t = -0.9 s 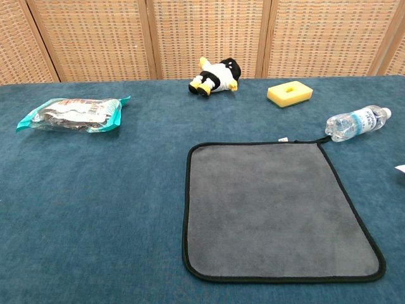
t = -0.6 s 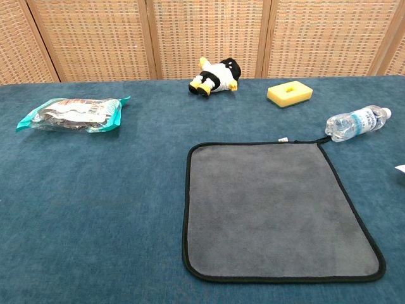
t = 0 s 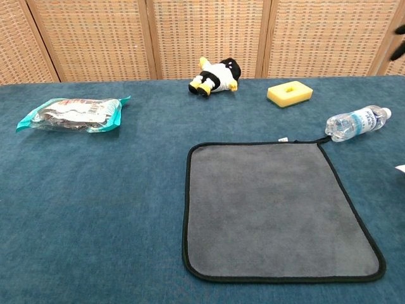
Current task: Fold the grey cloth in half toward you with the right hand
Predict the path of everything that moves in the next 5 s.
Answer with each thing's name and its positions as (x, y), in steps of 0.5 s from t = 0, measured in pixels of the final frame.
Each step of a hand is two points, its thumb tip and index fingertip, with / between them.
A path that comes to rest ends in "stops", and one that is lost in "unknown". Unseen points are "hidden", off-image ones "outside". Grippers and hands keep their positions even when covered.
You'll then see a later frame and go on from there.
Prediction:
grey and green cloth: (273, 212) (273, 212) (273, 212) (273, 212) (273, 212) (273, 212) (273, 212) (275, 219) (278, 231) (278, 233) (279, 235)
right robot hand: (404, 89)/(391, 59) (324, 117)/(304, 96) (282, 138)/(269, 124) (270, 149)/(262, 139) (267, 151)/(263, 142) (266, 152)/(263, 141) (268, 154)/(265, 144) (284, 176)/(279, 168) (295, 211)/(289, 203) (295, 231)/(288, 224) (302, 244)/(295, 237)

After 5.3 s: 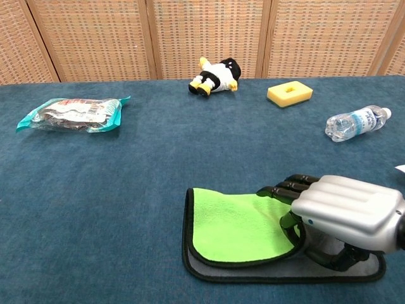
right robot hand: (306, 251)/(298, 244) (307, 258)/(299, 251) (307, 262)/(299, 255) (318, 264)/(256, 221) (323, 225)/(263, 184) (330, 205)/(300, 195) (328, 204)/(306, 194) (327, 210)/(314, 197) (339, 216)/(325, 197) (374, 237)/(341, 217) (399, 233)/(352, 202)

